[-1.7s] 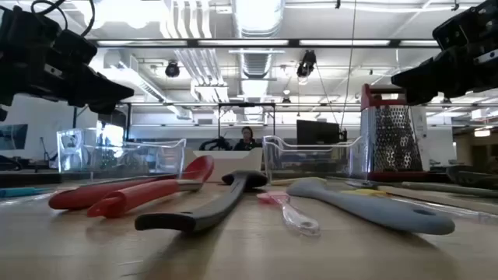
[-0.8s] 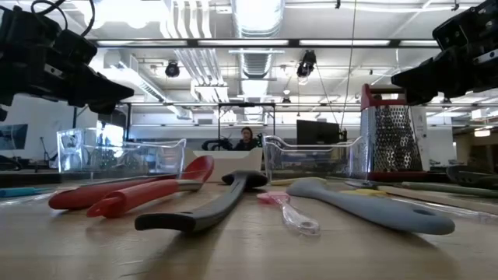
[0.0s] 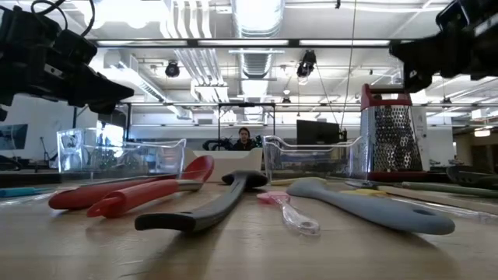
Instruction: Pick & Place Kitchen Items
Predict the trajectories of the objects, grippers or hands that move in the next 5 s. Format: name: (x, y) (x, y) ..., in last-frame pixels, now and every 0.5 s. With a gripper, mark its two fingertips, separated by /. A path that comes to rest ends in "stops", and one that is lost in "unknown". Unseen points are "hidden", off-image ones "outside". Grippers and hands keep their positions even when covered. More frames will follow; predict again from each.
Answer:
robot's right gripper: (389, 49)/(388, 49) outside (359, 21)/(359, 21) (428, 38)/(428, 38) outside outside outside outside outside outside outside

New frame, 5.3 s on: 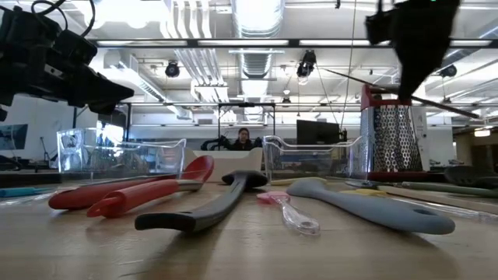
thin flat wooden utensil: (405, 94) (361, 105) (318, 116) (317, 150) (317, 171) (315, 176) stops
robot's right gripper: (398, 101)/(398, 102) (325, 87)/(325, 87) (307, 117)/(307, 117) (315, 154)/(315, 154) (325, 176)/(326, 176) (324, 177)/(325, 177) (315, 160)/(316, 160) (303, 97)/(305, 98) (315, 43)/(317, 47) (360, 22)/(363, 30) (459, 63)/(473, 69)

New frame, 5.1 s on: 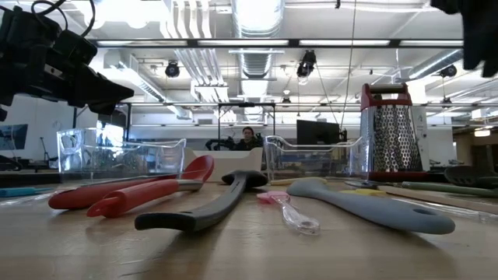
black slotted spoon: (475, 177) (475, 177) (475, 177) (475, 177) (461, 177) (446, 146) (422, 93) (387, 64) (337, 50) (293, 40) (270, 33)
robot's left gripper: (131, 105)/(131, 105) (131, 105)/(131, 105) (131, 105)/(131, 105) (131, 105)/(131, 105) (131, 105)/(131, 105) (131, 105)/(131, 105) (131, 105)/(131, 105) (131, 105)/(131, 105) (141, 72)/(140, 72) (147, 61)/(143, 51) (170, 38)/(164, 22)
robot's right gripper: (472, 74)/(489, 80) outside outside (494, 190)/outside outside (496, 166)/outside (414, 97)/(423, 99) (371, 71)/(377, 72) (318, 57)/(323, 59) (275, 41)/(278, 44) (242, 13)/(244, 18)

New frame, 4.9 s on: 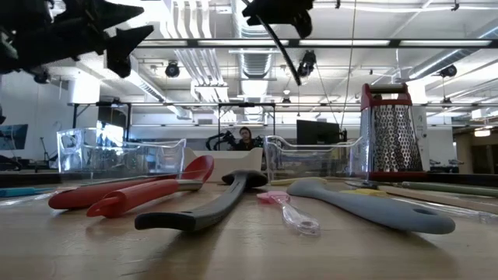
black slotted spoon: (272, 34) (261, 29) (259, 25) (262, 23) (258, 19) (258, 19) (261, 19) (236, 21) (187, 38) (152, 71) (141, 100)
robot's left gripper: (163, 41)/(156, 25) (209, 22)/(203, 6) (248, 4)/outside (252, 6)/outside outside outside outside outside (188, 41)/(190, 38) (145, 88)/(150, 88) (132, 118)/(137, 118)
robot's right gripper: (244, 15)/(247, 21) outside/(238, 3) outside outside outside outside outside outside (273, 15)/(276, 28) (280, 56)/(285, 64) (279, 54)/(284, 63)

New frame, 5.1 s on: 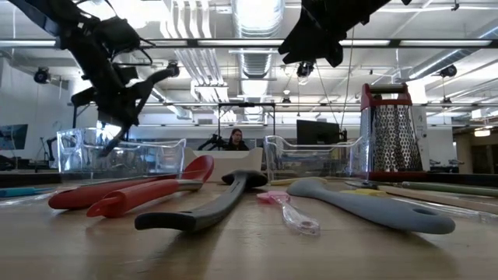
black slotted spoon: (140, 106) (138, 128) (137, 137) (136, 147) (135, 156) stops
robot's left gripper: (131, 123)/(136, 123) (130, 140)/(135, 140) (125, 153)/(131, 153) (120, 164)/(126, 164) (118, 165)/(131, 164) (113, 155)/(132, 153) (131, 111)/(147, 104) (160, 57)/(168, 39) (171, 23)/(165, 3) (107, 62)/(101, 30) outside/(13, 106)
robot's right gripper: (279, 54)/(284, 62) (280, 55)/(284, 63) (284, 66)/(289, 74) (286, 70)/(290, 78) (286, 70)/(290, 78) (286, 70)/(290, 78) (286, 71)/(290, 77) (286, 71)/(290, 77) (289, 70)/(292, 76) (294, 75)/(297, 81) (295, 78)/(298, 82)

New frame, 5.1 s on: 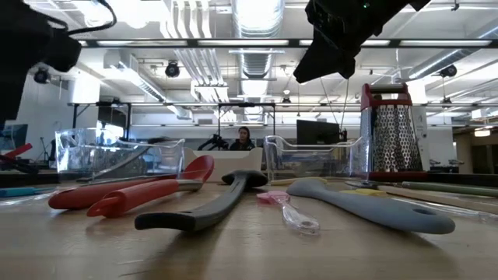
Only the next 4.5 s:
blue spatula with clear handle: (17, 192) (17, 192) (17, 192) (17, 190) (17, 188) (17, 186) (45, 135) (155, 108) (197, 103) (212, 128)
robot's left gripper: outside/(7, 117) (18, 145)/(17, 146) (12, 178)/(12, 181) (23, 188)/(24, 189) (10, 193)/(10, 196) (4, 198)/(4, 198) (81, 135)/(81, 135) (185, 95)/(186, 94) (215, 88)/(216, 87) (233, 113)/(234, 113)
robot's right gripper: (295, 78)/(297, 82) (294, 77)/(297, 81) (294, 77)/(297, 81) (294, 77)/(297, 81) (294, 77)/(297, 81) (294, 77)/(297, 81) (295, 76)/(297, 80) (319, 87)/(321, 91) stops

